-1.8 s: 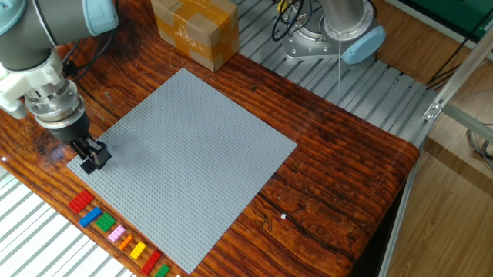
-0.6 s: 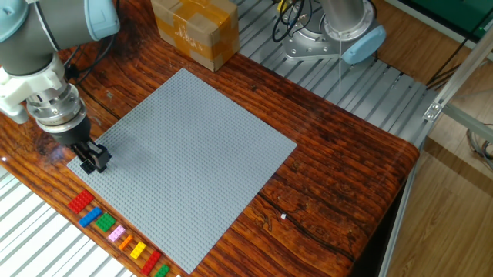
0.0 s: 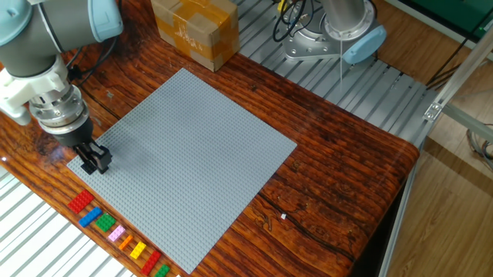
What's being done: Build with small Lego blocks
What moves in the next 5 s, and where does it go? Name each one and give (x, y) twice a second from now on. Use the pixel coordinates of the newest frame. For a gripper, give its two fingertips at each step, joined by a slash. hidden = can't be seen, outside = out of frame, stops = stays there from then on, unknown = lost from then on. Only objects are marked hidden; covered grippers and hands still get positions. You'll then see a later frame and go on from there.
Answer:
gripper: (104, 170)/(88, 160) (104, 169)/(88, 159) (104, 168)/(88, 158) (104, 168)/(88, 158) (104, 169)/(87, 159) (104, 171)/(87, 161) (103, 172)/(87, 161) (102, 170)/(86, 160) (98, 167)/(86, 159) (94, 163)/(89, 160) (93, 163)/(93, 163)

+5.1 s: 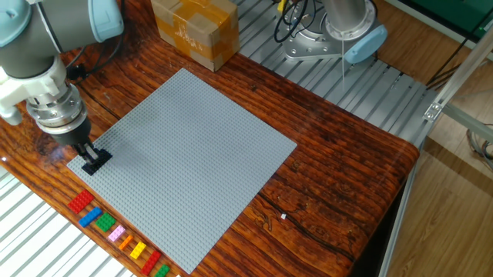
black Lego plate: (97, 162) (97, 156) (95, 138) stops
gripper: (93, 163)/(93, 163) (93, 168)/(93, 168) (91, 151)/(91, 151) (90, 146)/(90, 145) (94, 140)/(87, 133) (99, 139)/(86, 129) (101, 141)/(88, 132) stops

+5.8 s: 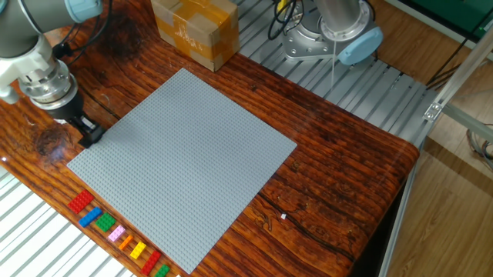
black Lego plate: (92, 137) (89, 141) (89, 147) (87, 146) stops
gripper: (96, 139)/(88, 134) (93, 143)/(86, 137) (91, 150)/(86, 144) (92, 153)/(88, 149) (96, 150)/(84, 141) (94, 149)/(80, 140) (91, 147)/(76, 139) stops

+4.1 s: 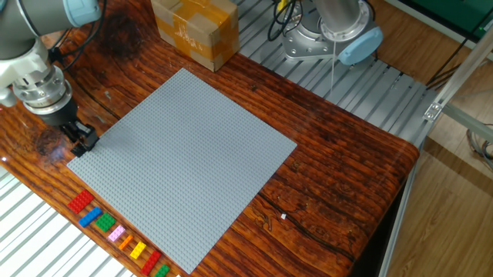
black Lego plate: (85, 145) (85, 145) (85, 145) (84, 145) (84, 145) (83, 145) (83, 146) (83, 148) (86, 152) (92, 157) (98, 159)
gripper: (91, 148)/(77, 141) (90, 148)/(76, 141) (90, 149)/(76, 141) (90, 150)/(76, 143) (89, 150)/(77, 144) (86, 150)/(75, 143) (86, 151)/(75, 144) (86, 152)/(75, 145) (88, 157)/(78, 149) (92, 161)/(84, 153) (100, 166)/(90, 158)

